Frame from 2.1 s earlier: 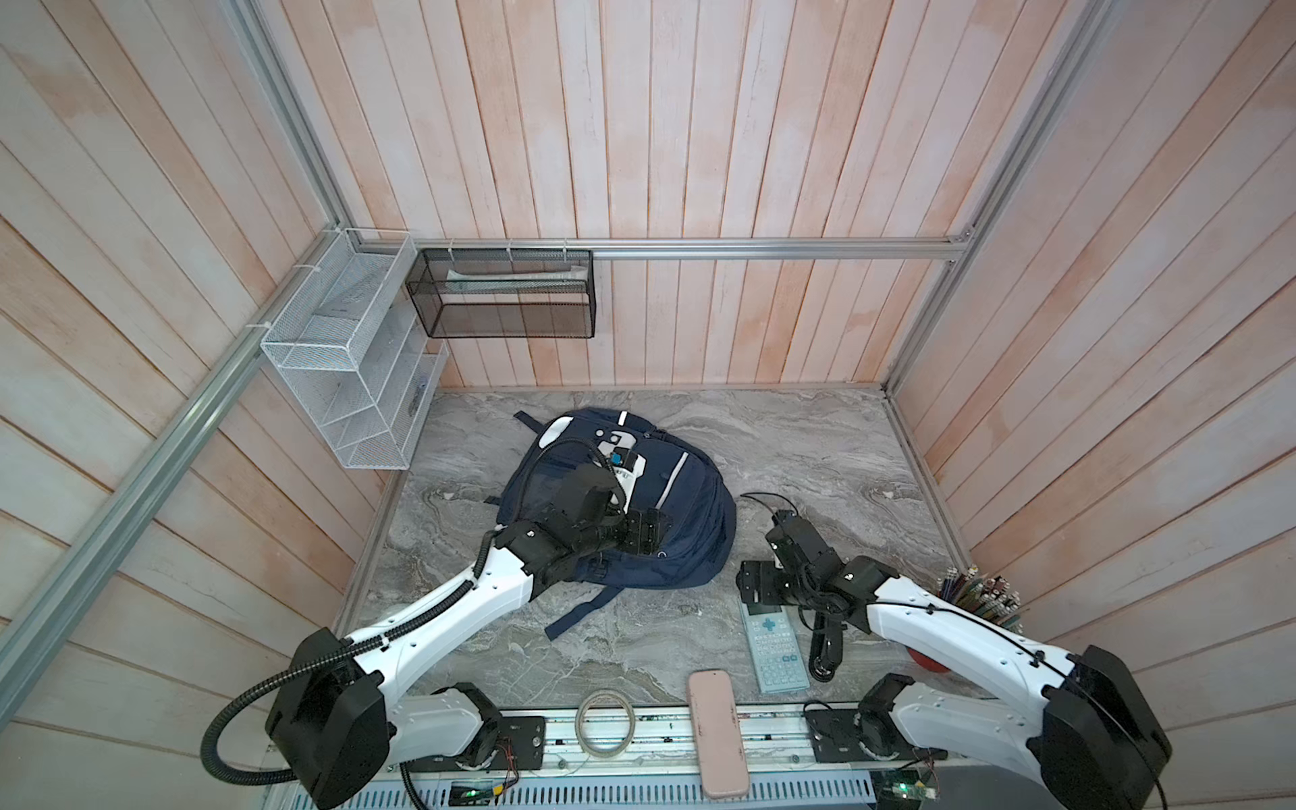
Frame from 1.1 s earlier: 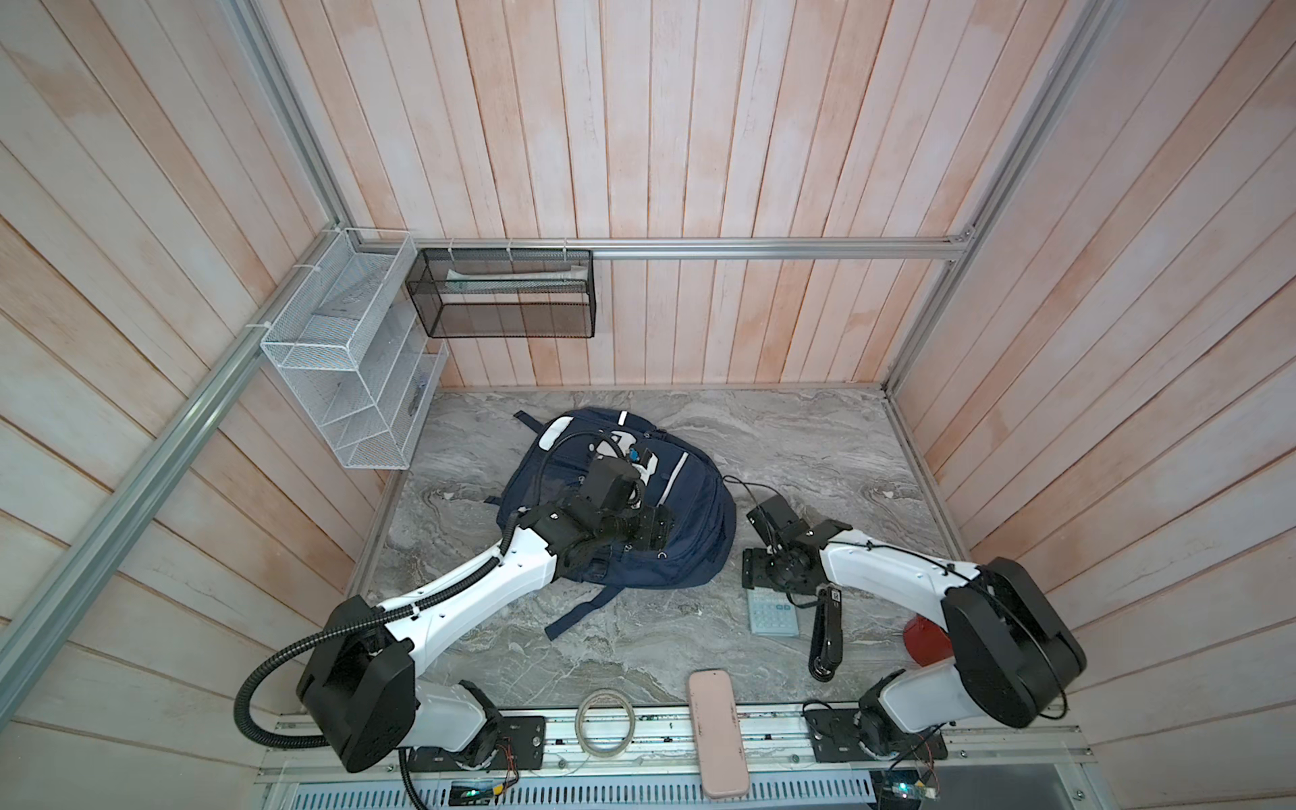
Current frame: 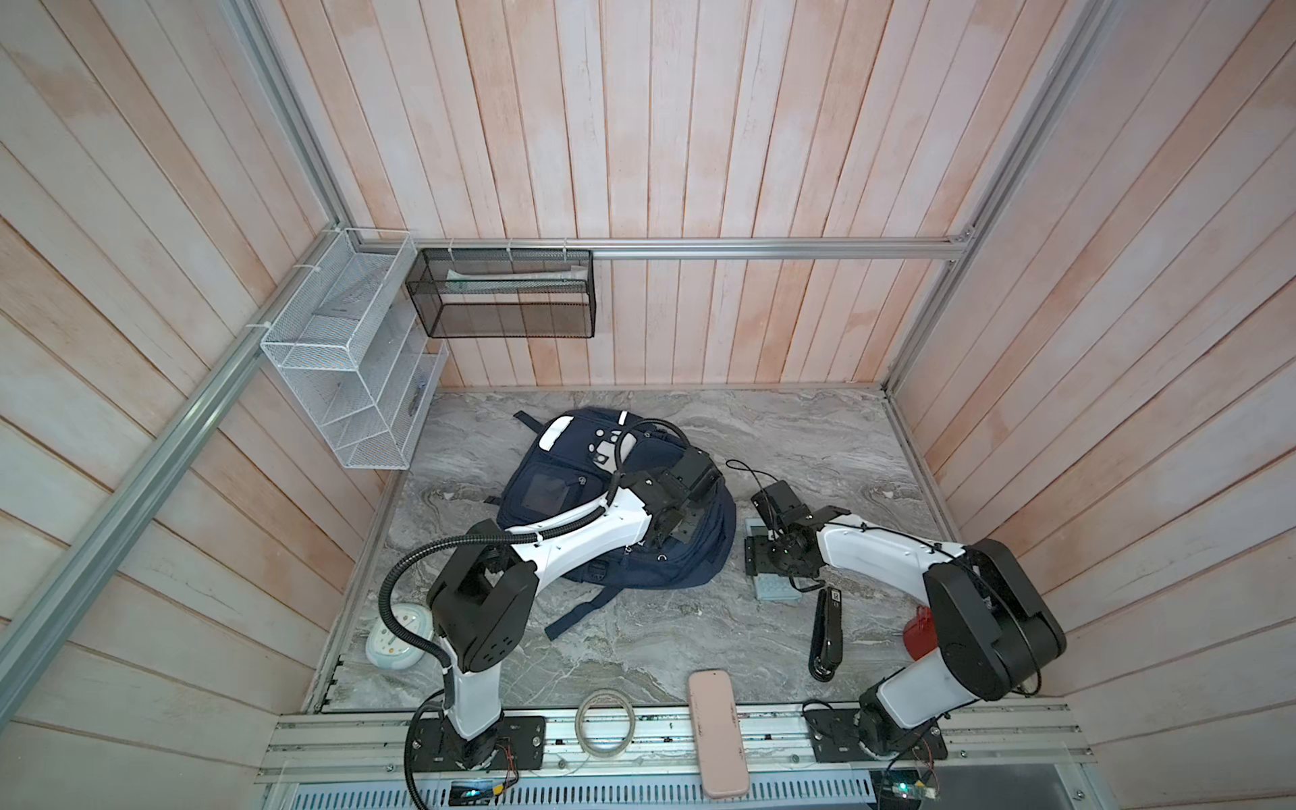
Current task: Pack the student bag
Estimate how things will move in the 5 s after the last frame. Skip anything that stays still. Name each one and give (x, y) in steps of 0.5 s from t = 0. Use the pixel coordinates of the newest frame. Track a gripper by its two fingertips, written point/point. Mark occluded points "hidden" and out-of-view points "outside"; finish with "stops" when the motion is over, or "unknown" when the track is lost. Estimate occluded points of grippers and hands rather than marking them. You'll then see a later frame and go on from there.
light blue calculator: (772, 563) (765, 535) (693, 481) (679, 489) (671, 496) (660, 498) hidden hidden hidden hidden hidden
left gripper: (707, 504)/(691, 531) (662, 478)/(656, 506) (650, 474)/(648, 494) (648, 478)/(646, 496) (647, 481)/(645, 499) (651, 485)/(649, 504) (655, 493)/(653, 513) (628, 516)/(629, 538) (603, 526)/(606, 546) stops
right gripper: (747, 565)/(790, 565) (745, 543)/(786, 543) (674, 485)/(711, 485) (661, 489)/(698, 488) (657, 497)/(689, 490) (666, 518)/(685, 509) (685, 525)/(699, 533) (657, 555)/(667, 569) (628, 569)/(636, 585) (643, 569)/(651, 586) (688, 552)/(695, 570)

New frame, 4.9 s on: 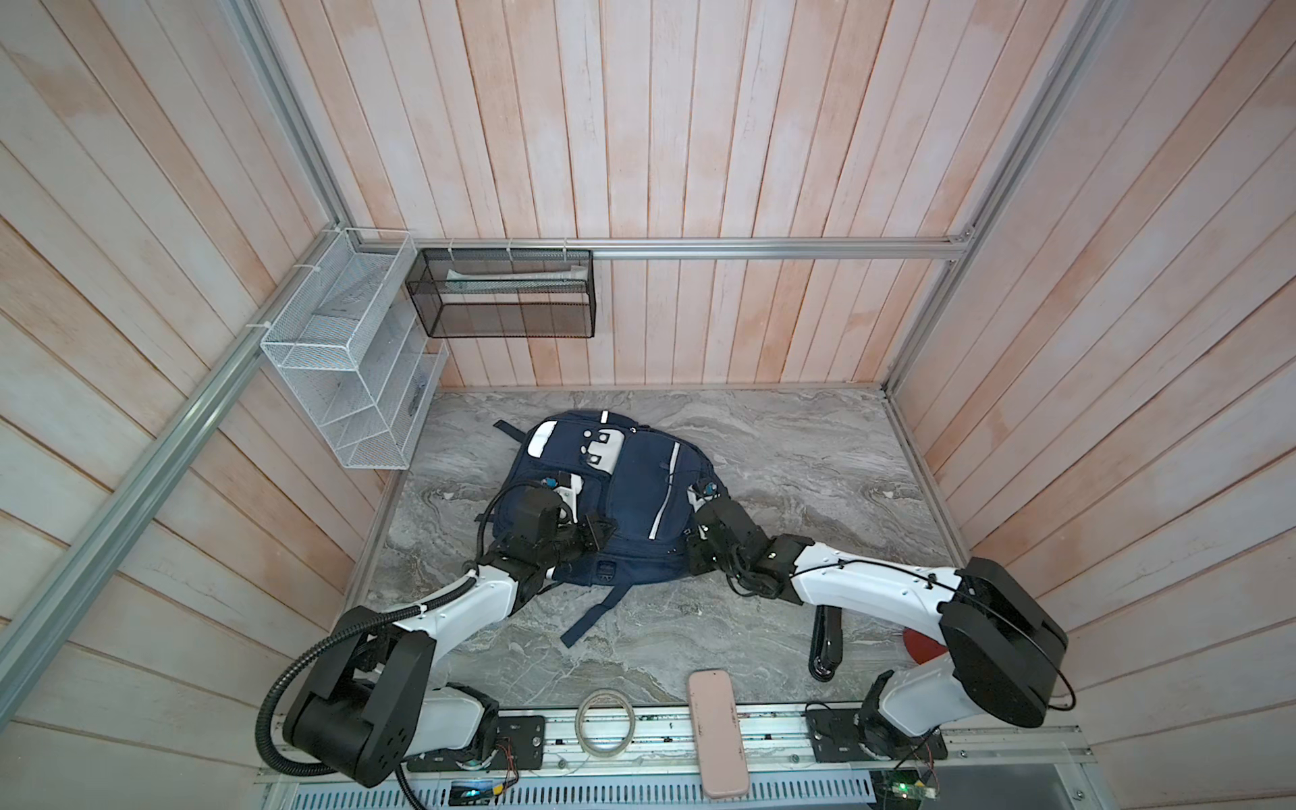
navy blue backpack: (610, 500) (624, 492) (680, 506) (691, 503) (683, 498) (679, 491) (681, 488) (666, 495) (651, 498) stops
left gripper: (605, 526)/(605, 541) (605, 512)/(605, 524) (597, 508)/(601, 520) (618, 520)/(620, 532) (608, 489)/(610, 501) (608, 488)/(611, 501) (620, 518)/(623, 532) (634, 533)/(635, 547) (657, 544)/(657, 562) (571, 513)/(579, 541) (513, 492)/(525, 525)
right gripper: (688, 551)/(695, 569) (688, 555)/(699, 573) (632, 571)/(642, 587) (648, 573)/(656, 590) (678, 573)/(685, 592) (680, 568)/(688, 588) (674, 558)/(682, 578) (711, 541)/(717, 559) (726, 520)/(730, 538) (796, 497)/(789, 523) (836, 496)/(823, 527)

